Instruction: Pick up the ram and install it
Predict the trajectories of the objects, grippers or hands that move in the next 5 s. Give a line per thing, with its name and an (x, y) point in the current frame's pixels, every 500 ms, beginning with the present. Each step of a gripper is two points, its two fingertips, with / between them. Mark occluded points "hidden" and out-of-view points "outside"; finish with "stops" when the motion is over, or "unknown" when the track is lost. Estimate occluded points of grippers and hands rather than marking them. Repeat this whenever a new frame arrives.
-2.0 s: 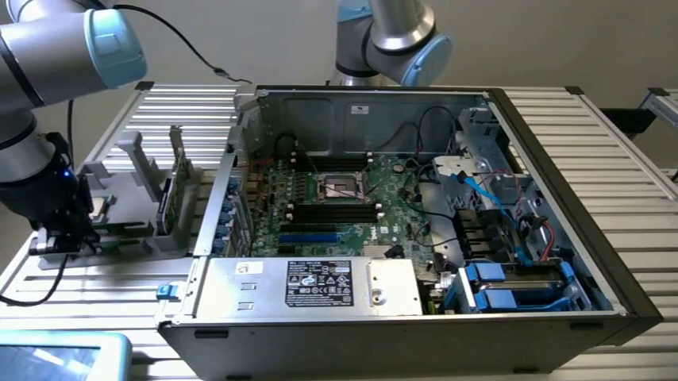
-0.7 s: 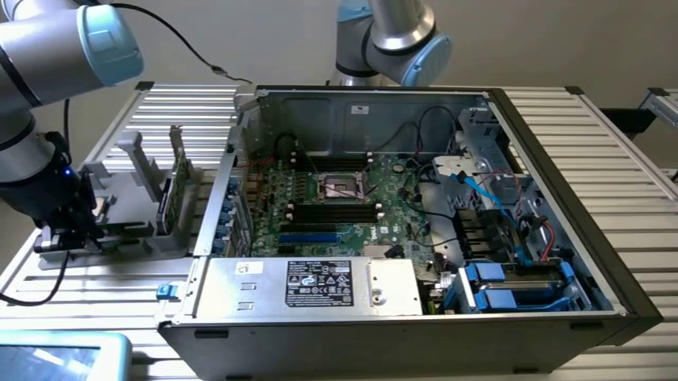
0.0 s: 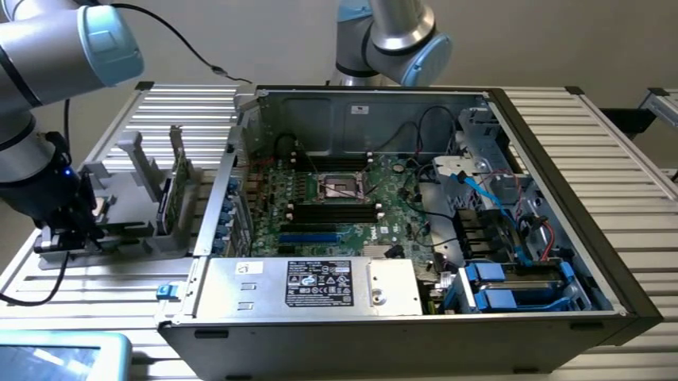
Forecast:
green RAM stick: (95, 244) (95, 244) (95, 244) (95, 244) (95, 244) (94, 243) (94, 243) (94, 243) (90, 240) (85, 235) (78, 228)
gripper: (96, 241)/(94, 250) (96, 242)/(93, 251) (96, 241)/(94, 250) (96, 242)/(94, 250) (95, 244)/(94, 247) (95, 245)/(95, 246) (95, 245)/(95, 246) (95, 245)/(95, 246) (93, 242)/(92, 243) (88, 237)/(88, 238) (81, 229)/(81, 230)

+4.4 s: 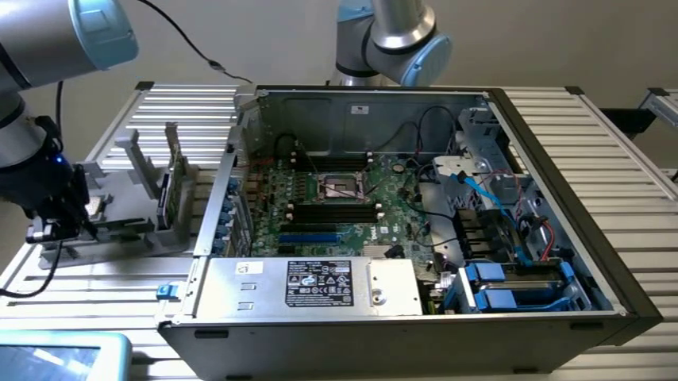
green RAM stick: (87, 236) (80, 229) (72, 221) (63, 211) (55, 201) (48, 189) (41, 177) (29, 165) (17, 153) stops
gripper: (89, 238)/(89, 239) (83, 231)/(83, 232) (75, 221)/(75, 222) (66, 211)/(66, 212) (56, 200)/(56, 201) (46, 188)/(46, 189) (35, 176)/(34, 176) (24, 162)/(23, 163) (14, 151)/(13, 151) stops

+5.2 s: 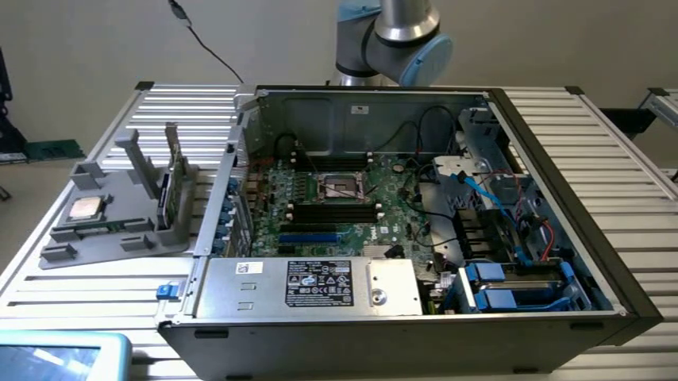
green RAM stick: (17, 153) (40, 153) (59, 152) (77, 152) (98, 152) (118, 152) (138, 152) (159, 151) (179, 151) (199, 151) (219, 151)
gripper: (15, 150)/(15, 150) (36, 149)/(36, 150) (58, 149)/(57, 150) (78, 149)/(78, 149) (99, 148)/(99, 149) (120, 148)/(120, 148) (141, 147)/(141, 148) (162, 147)/(161, 148) (182, 147)/(182, 147) (202, 146)/(202, 147) (222, 146)/(222, 147)

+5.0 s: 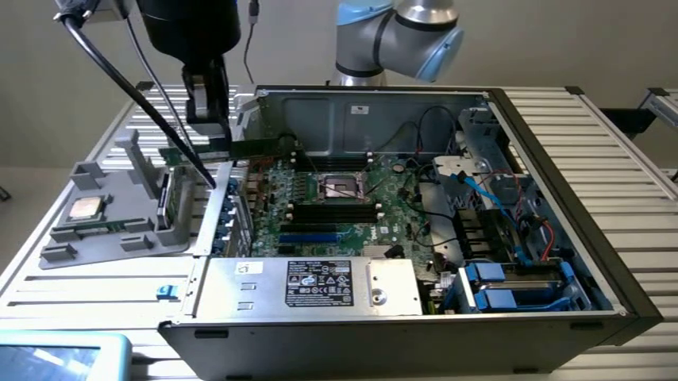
green RAM stick: (219, 151) (239, 151) (259, 151) (279, 150) (290, 150) (298, 150) (305, 149) (307, 149) (309, 149) (312, 149) (317, 147)
gripper: (222, 146)/(222, 147) (242, 146)/(242, 146) (262, 145)/(262, 146) (282, 145)/(282, 145) (294, 144)/(294, 145) (305, 143)/(305, 144) (309, 143)/(309, 144) (310, 143)/(310, 143) (312, 142)/(312, 143) (316, 142)/(316, 143) (320, 141)/(320, 141)

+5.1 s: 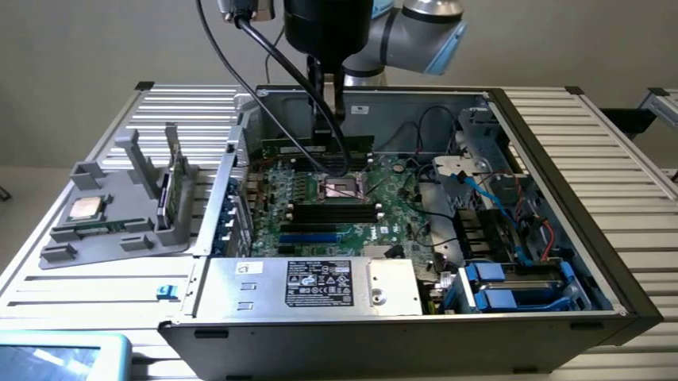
green RAM stick: (318, 147) (320, 146) (322, 145) (323, 145) (323, 145) (325, 145) (326, 146) (328, 146) (331, 145) stops
gripper: (320, 140)/(321, 141) (324, 139)/(324, 139) (326, 139)/(326, 139) (326, 139)/(326, 139) (326, 139)/(326, 139) (326, 139)/(326, 139) (326, 138)/(326, 138) (331, 139)/(331, 140) (335, 139)/(335, 140) (338, 140)/(338, 140) (339, 144)/(339, 144)

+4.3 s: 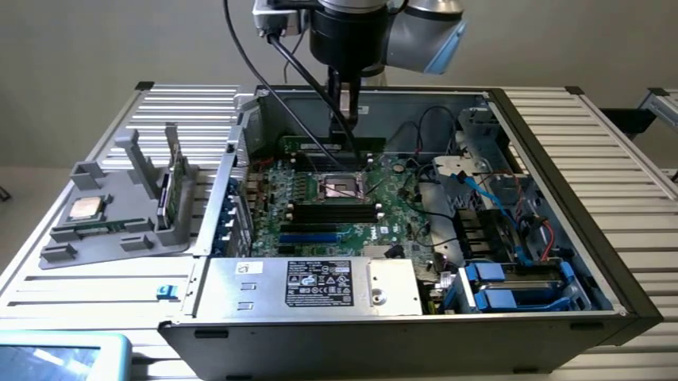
green RAM stick: (333, 145) (333, 148) (334, 151) (334, 153) (335, 156) (333, 159) (333, 163) (332, 167) (332, 172) (332, 177) (332, 181)
gripper: (337, 138)/(337, 139) (338, 142)/(338, 142) (339, 146)/(339, 147) (339, 152)/(339, 152) (338, 150)/(338, 150) (336, 152)/(336, 153) (334, 157)/(334, 157) (333, 162)/(333, 162) (333, 167)/(333, 167) (333, 171)/(333, 171) (333, 176)/(333, 176)

